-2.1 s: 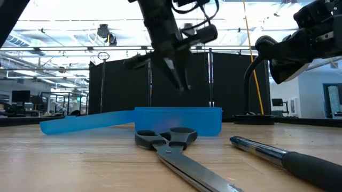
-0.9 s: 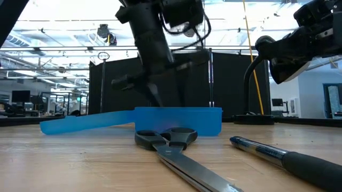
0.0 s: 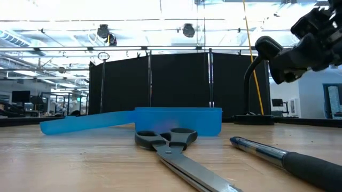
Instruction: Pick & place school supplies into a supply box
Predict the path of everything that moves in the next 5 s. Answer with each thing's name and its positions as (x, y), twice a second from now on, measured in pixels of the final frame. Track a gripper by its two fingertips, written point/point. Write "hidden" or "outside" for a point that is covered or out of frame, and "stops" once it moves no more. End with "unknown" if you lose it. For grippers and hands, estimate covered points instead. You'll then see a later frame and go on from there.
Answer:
pen with black rubber grip: (291, 161) (291, 161) (291, 161) (291, 161) (291, 161) (291, 161) (291, 161) (293, 162) (298, 162) (304, 159) (311, 155)
robot's left gripper: outside outside (94, 34)/(94, 34) (95, 53)/(94, 53) (94, 59)/(93, 58) (95, 57)/(93, 57) (94, 58)/(93, 58) stops
robot's right gripper: (273, 69)/(273, 69) (269, 29)/(269, 29) outside outside outside (194, 43)/(209, 52) (245, 110)/(305, 126) (244, 154)/(298, 170) outside outside outside

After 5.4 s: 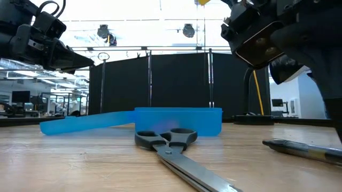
pen with black rubber grip: (316, 153) (316, 153) (316, 153) (317, 151) (327, 144) (330, 138) (324, 133) (318, 128) (206, 42) (179, 82) hidden
robot's right gripper: outside outside outside outside outside outside outside outside (203, 42)/(204, 44) (175, 84)/(177, 85) (186, 114)/(188, 115)

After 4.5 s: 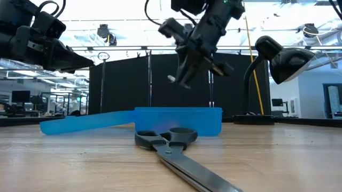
robot's left gripper: (94, 62)/(92, 61) (94, 60)/(93, 60) (94, 60)/(92, 59) (94, 60)/(92, 59) (93, 61)/(92, 60) (95, 55)/(93, 53) (80, 61)/(77, 59) (94, 61)/(94, 59) outside outside outside
robot's right gripper: (175, 84)/(177, 85) (186, 114)/(188, 115) (188, 123)/(190, 124) (184, 120)/(192, 123) (179, 71)/(184, 74) (171, 50)/(171, 50) (212, 73)/(211, 73) (257, 50)/(257, 50) (267, 60)/(267, 60) (266, 60)/(266, 60) (275, 57)/(275, 57)

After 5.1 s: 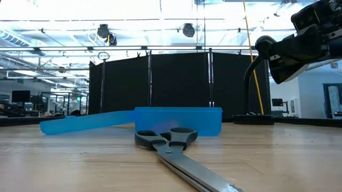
black-handled scissors: (179, 156) (179, 156) (181, 156) (183, 157) (140, 156) (77, 151) (114, 156) (104, 153) (79, 146) (133, 98) (142, 64)
robot's left gripper: outside (174, 86)/(175, 86) (164, 107)/(185, 99) (156, 124)/(181, 118) (135, 146)/(158, 146) (80, 142)/(94, 149) (87, 133)/(106, 137) (76, 145)/(97, 150) (92, 173)/(96, 176) (120, 127)/(121, 127) (159, 65)/(160, 65)
robot's right gripper: (275, 57)/(275, 57) (275, 59)/(275, 59) (276, 62)/(276, 62) (276, 65)/(276, 65) (277, 67)/(277, 67) (277, 66)/(277, 66) (276, 63)/(276, 63) stops

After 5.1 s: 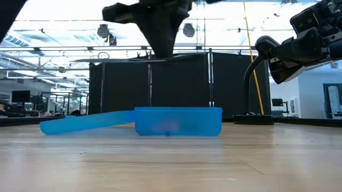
black-handled scissors: (140, 59) (160, 77) (180, 96) (177, 115) (176, 123) (177, 123) (179, 121) (179, 121) stops
robot's left gripper: (163, 64)/(164, 64) (186, 75)/(187, 75) (184, 93)/(185, 93) (180, 113)/(181, 113) (180, 120)/(181, 120) (177, 121)/(185, 121) (180, 103)/(186, 104) (172, 22)/(174, 21) outside (96, 8)/(96, 8) (87, 48)/(87, 48)
robot's right gripper: (276, 62)/(276, 62) (277, 65)/(277, 65) (277, 66)/(277, 66) (277, 66)/(277, 66) (276, 64)/(276, 64) (276, 64)/(276, 64) (276, 64)/(276, 64) (276, 63)/(276, 63) (279, 40)/(279, 40) (275, 34)/(275, 34) (265, 39)/(265, 39)

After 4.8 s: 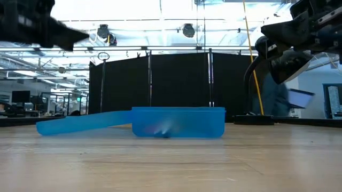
robot's left gripper: (89, 30)/(89, 30) (88, 62)/(88, 62) (79, 56)/(79, 56) (76, 50)/(76, 50) (75, 50)/(75, 50) (77, 46)/(76, 46) stops
robot's right gripper: (265, 38)/(265, 38) (259, 42)/(259, 42) (267, 36)/(267, 36) (277, 46)/(277, 46) (277, 37)/(277, 37) stops

